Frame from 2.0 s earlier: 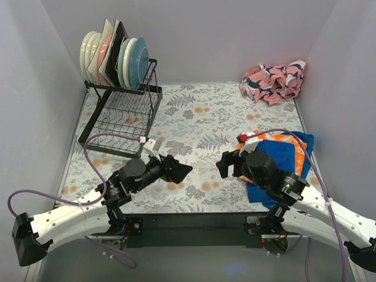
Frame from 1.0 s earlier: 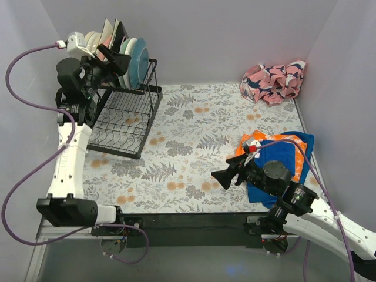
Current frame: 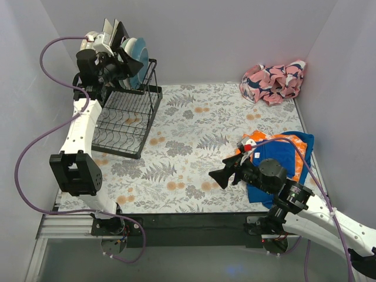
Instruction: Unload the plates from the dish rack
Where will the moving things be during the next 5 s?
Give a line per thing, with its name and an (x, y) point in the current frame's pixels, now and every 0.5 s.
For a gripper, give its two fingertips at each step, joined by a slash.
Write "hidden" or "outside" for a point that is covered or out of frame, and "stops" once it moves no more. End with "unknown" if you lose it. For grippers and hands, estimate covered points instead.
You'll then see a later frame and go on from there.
teal plate: (139, 63) (139, 63) (139, 63) (139, 63) (139, 62) (140, 61) (142, 56) (146, 49) (156, 51) (175, 84) (189, 133)
robot's left gripper: (130, 66)/(141, 64) (136, 67)/(141, 67) (137, 65)/(139, 65) (138, 64)/(139, 64) (139, 61)/(140, 61) (140, 56)/(141, 56) (141, 52)/(143, 52) (144, 47)/(146, 48) (152, 48)/(154, 49) (176, 85)/(177, 87) (189, 143)/(191, 145)
robot's right gripper: (209, 172)/(221, 161) (207, 172)/(220, 161) (206, 171)/(219, 160) (206, 171)/(219, 160) (207, 170)/(219, 159) (207, 170)/(220, 159) (207, 170)/(219, 159) (207, 170)/(219, 159) (207, 170)/(219, 160) (212, 153)/(228, 150) (209, 124)/(223, 126)

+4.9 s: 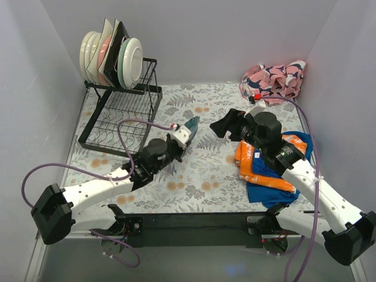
teal plate: (189, 132) (190, 139) (189, 143) (190, 146) (202, 125) (222, 104) (230, 97) stops
robot's left gripper: (188, 139)/(190, 140) (197, 147)/(199, 149) (200, 153)/(201, 155) (199, 150)/(208, 163) (211, 161)/(221, 176) (202, 157)/(214, 168) (194, 153)/(207, 163) (194, 152)/(207, 162) (194, 152)/(207, 162) (193, 149)/(207, 158) (179, 113)/(194, 116)
robot's right gripper: (211, 125)/(225, 126) (201, 135)/(213, 137) (202, 146)/(207, 147) (205, 152)/(205, 152) (221, 120)/(221, 120) (242, 98)/(242, 98) (241, 102)/(242, 104) (241, 108)/(244, 113) (241, 110)/(246, 115) (211, 126)/(227, 125) (215, 153)/(229, 149)

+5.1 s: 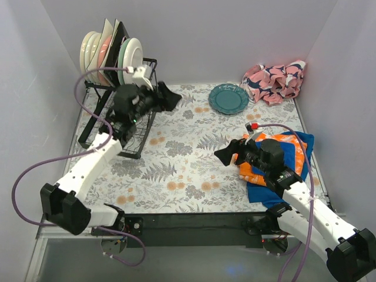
robot's left gripper: (166, 95)/(180, 96) (136, 68)/(147, 64) (130, 62)/(141, 59) (123, 61)/(135, 59) (123, 63)/(135, 62) (127, 64)/(136, 64) (129, 65)/(138, 65) (132, 65)/(135, 65) (132, 64)/(135, 65) stops

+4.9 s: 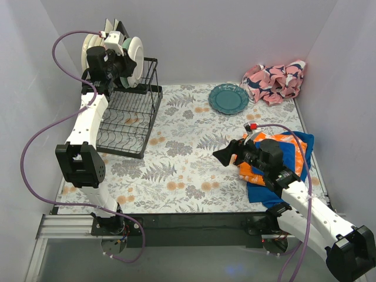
white plate with dark stripes: (135, 62) (135, 62) (135, 62) (135, 61) (137, 58) (136, 58) (143, 50) (161, 60) (190, 99) (204, 134) (209, 143)
robot's left gripper: (134, 62)/(136, 63) (134, 62)/(136, 63) (134, 64)/(137, 64) (134, 62)/(137, 63) (136, 57)/(139, 58) (136, 56)/(139, 57) (141, 49)/(143, 50) (153, 49)/(156, 50) (186, 96)/(189, 99) (211, 146)/(212, 148) (217, 150)/(218, 152)
robot's right gripper: (213, 152)/(226, 147) (213, 152)/(226, 147) (213, 153)/(225, 148) (213, 153)/(225, 148) (212, 153)/(225, 148) (212, 154)/(225, 149) (212, 154)/(224, 149) (212, 153)/(224, 149) (219, 144)/(233, 145) (223, 129)/(236, 132) (219, 142)/(230, 145)

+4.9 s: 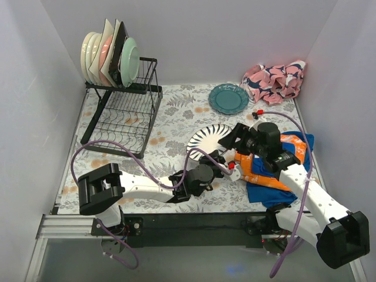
white plate with dark stripes: (210, 143) (206, 149) (204, 140) (190, 112) (186, 106) (186, 106) (186, 108) (183, 108) stops
robot's left gripper: (217, 150)/(218, 152) (215, 155)/(218, 162) (213, 158)/(223, 171) (197, 158)/(208, 169) (178, 161)/(188, 172) (176, 162)/(187, 172) (175, 160)/(186, 169) (173, 158)/(185, 166) (169, 157)/(182, 164) (159, 146)/(174, 151) (168, 114)/(188, 120)
robot's right gripper: (219, 141)/(230, 145) (222, 147)/(222, 148) (219, 140)/(220, 140) (205, 112)/(205, 112) (199, 104)/(199, 105) (197, 104)/(199, 107) (200, 114)/(203, 117) (198, 118)/(199, 120) (199, 112)/(200, 113) (204, 108)/(207, 110) (204, 130)/(217, 131)

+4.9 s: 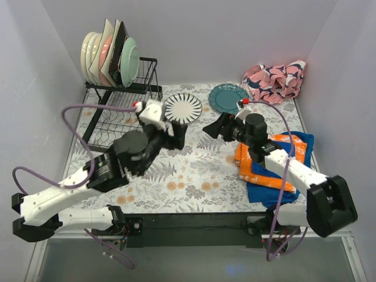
robot's left gripper: (166, 117)/(186, 123) (137, 65)/(157, 64) (119, 60)/(135, 57) (124, 53)/(137, 52) (120, 49)/(133, 49) (124, 51)/(136, 51) (126, 51)/(137, 51) (127, 51)/(138, 50) (127, 51)/(137, 51) stops
robot's right gripper: (204, 128)/(216, 130) (211, 145)/(224, 142) (211, 148)/(223, 145) stops

